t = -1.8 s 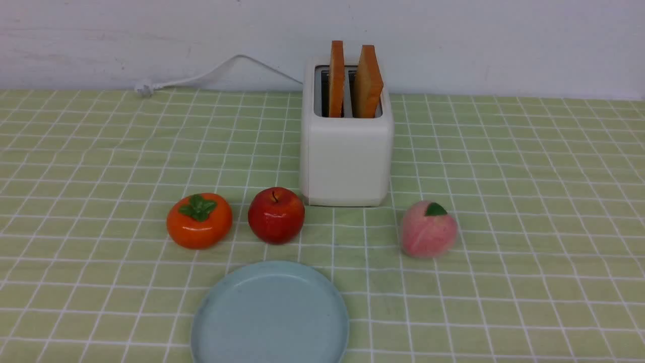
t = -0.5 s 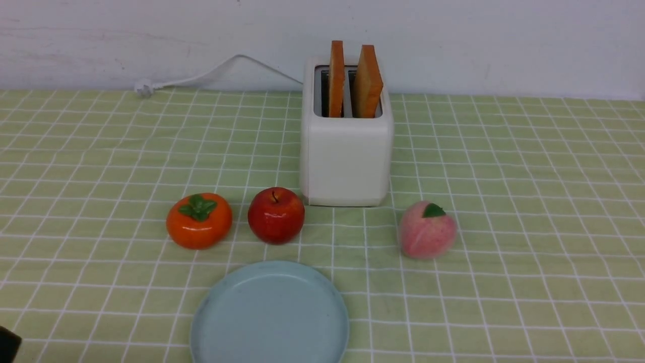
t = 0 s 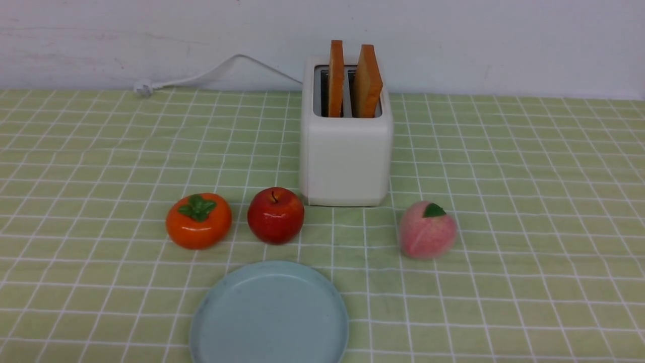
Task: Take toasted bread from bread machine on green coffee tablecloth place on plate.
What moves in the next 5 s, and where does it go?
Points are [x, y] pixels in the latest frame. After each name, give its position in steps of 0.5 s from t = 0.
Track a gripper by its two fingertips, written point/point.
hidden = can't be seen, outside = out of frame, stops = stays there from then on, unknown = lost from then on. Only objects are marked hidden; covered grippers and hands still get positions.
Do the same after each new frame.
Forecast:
slice of toasted bread: [337, 88] [337, 88] [337, 88] [337, 88] [337, 88] [337, 88] [336, 86] [335, 81] [315, 108] [285, 216] [285, 288]
robot's left gripper: outside [21, 252]/[21, 252] [156, 127]/[156, 127] [271, 75]/[300, 73] [313, 83]/[348, 83] [324, 66]/[357, 73] [337, 63]/[353, 66] [342, 51]/[348, 52] outside [279, 141]/[287, 142] [280, 241]/[287, 241]

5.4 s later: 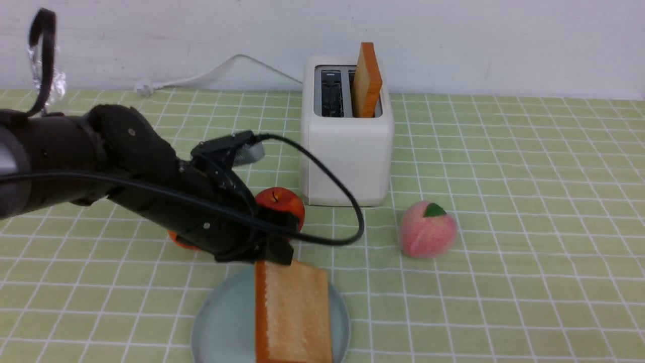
slice of toasted bread: [293, 316] [285, 320] [277, 325] [269, 330] stops
slice of toasted bread: [367, 89] [367, 89] [367, 89] [367, 89] [367, 89] [367, 89] [367, 87] [386, 53] [372, 99] [303, 248] [290, 273]
robot's left gripper: [277, 260]/[290, 259] [227, 242]/[270, 255] [202, 180]/[207, 181] [56, 256]/[56, 256] [30, 331]/[30, 331] [28, 328]/[28, 328] [26, 325]/[26, 325] [7, 303]/[7, 303] [23, 321]/[23, 321] stops
robot's right gripper: outside outside outside [583, 247]/[588, 246] [384, 100]/[390, 99] [356, 69]/[393, 65] [367, 83]/[383, 81] [379, 18]/[390, 18] [447, 60]/[459, 58] [269, 241]/[277, 241] [271, 273]/[292, 272]

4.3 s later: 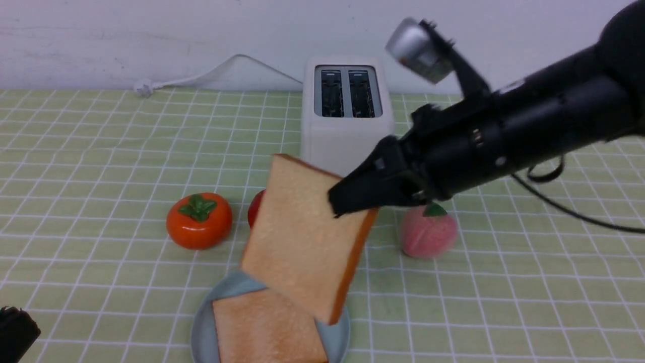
slice of toasted bread: [307, 238] [295, 263] [283, 288] [278, 297] stops
robot's left gripper: [23, 321]/[24, 321] [25, 324]/[25, 324] [25, 325]/[27, 327] [32, 335]/[32, 335] [34, 336]/[34, 336] [34, 336]/[34, 336] [33, 336]/[34, 336] [33, 336]/[35, 337] [33, 336]/[35, 337] [31, 333]/[34, 335] outside
robot's right gripper: [338, 199]/[346, 199] [268, 263]/[279, 263] [334, 251]/[359, 248] [573, 306]/[575, 306] outside outside outside outside stops

